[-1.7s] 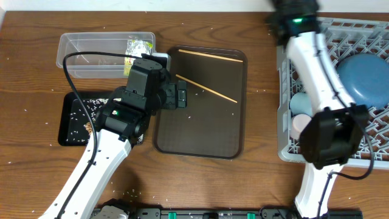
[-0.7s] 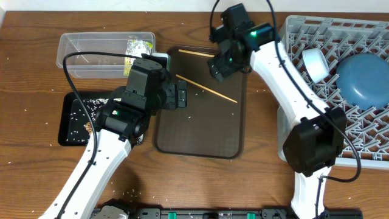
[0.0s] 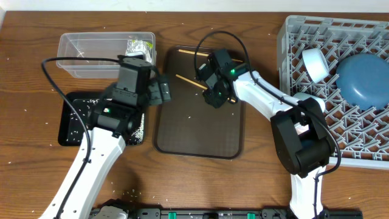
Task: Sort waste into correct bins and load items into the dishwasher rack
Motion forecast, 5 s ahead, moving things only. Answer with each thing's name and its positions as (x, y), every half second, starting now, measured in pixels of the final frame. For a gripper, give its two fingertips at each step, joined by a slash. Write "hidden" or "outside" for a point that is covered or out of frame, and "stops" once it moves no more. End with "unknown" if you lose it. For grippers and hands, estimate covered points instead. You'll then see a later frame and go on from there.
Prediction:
wooden chopstick: (207, 88) (207, 92) (208, 96) (223, 80) (223, 86) (222, 88) (222, 88) (221, 90) (246, 67) (274, 41) (348, 72)
left gripper: (164, 80)/(167, 98) (154, 77)/(159, 95) (146, 75)/(152, 93) stops
right gripper: (208, 94)/(216, 104) (209, 95)/(216, 105) (210, 96)/(216, 106) (230, 73)/(232, 82) (250, 65)/(254, 76) (236, 79)/(242, 91) (223, 93)/(229, 103) (225, 94)/(230, 103) (250, 75)/(253, 84) (276, 54)/(278, 63) (345, 81)/(347, 88)

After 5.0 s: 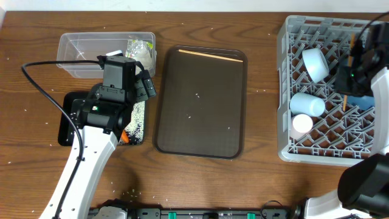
wooden chopstick: (348, 72) (332, 89) (326, 95) (326, 95) (326, 95) (326, 95) (326, 95) (326, 95) (326, 95) hidden hidden
wooden chopstick: (210, 55) (210, 55) (210, 55) (210, 55) (210, 55) (209, 58) (208, 66) (212, 72) (217, 78) (202, 81) (187, 81)
right gripper: (345, 81)/(347, 88) (336, 76)/(340, 88) (288, 50)/(291, 63) (248, 57)/(252, 69) (228, 61)/(232, 72) (225, 65)/(230, 75) (222, 72)/(228, 80) (223, 79)/(228, 88) (230, 70)/(235, 82) (236, 60)/(241, 74) (211, 64)/(215, 78)

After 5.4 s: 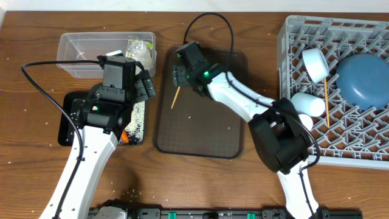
wooden chopstick: (183, 80) (183, 80) (190, 82) (199, 83) (197, 84) (198, 83) (209, 83) (222, 82) (217, 83) (222, 80) (261, 64)
right gripper: (176, 71)/(178, 85) (177, 78)/(180, 91) (188, 79)/(191, 90) (211, 71)/(213, 83) (191, 71)/(193, 84) (191, 78)/(193, 90) (202, 79)/(205, 89) (215, 75)/(219, 85) (213, 76)/(217, 86) (218, 73)/(221, 82) (258, 59)/(261, 68)

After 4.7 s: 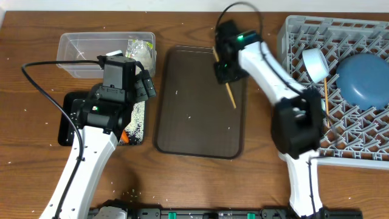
wooden chopstick: (224, 77) (285, 56) (338, 80) (340, 101) (332, 106) (320, 116) (318, 119) stops
right gripper: (221, 71)/(224, 80) (283, 51)/(285, 60) (335, 71)/(337, 80) (339, 86)/(340, 96) (333, 86)/(334, 96) (329, 82)/(330, 95) (350, 60)/(349, 84) (361, 70)/(358, 103) (342, 89)/(359, 109) (322, 108)/(360, 113) (308, 115)/(348, 116)

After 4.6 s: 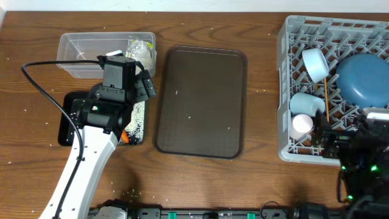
left gripper: (146, 75)/(152, 93) (146, 75)/(152, 93) (146, 75)/(152, 93) (146, 75)/(152, 93) (146, 75)/(152, 93) (133, 82)/(146, 97) (86, 104)/(133, 104) (101, 119)/(136, 117) (102, 122)/(138, 122) stops
right gripper: (318, 111)/(360, 114) (306, 115)/(346, 117) (293, 120)/(331, 120) (283, 123)/(320, 122) stops

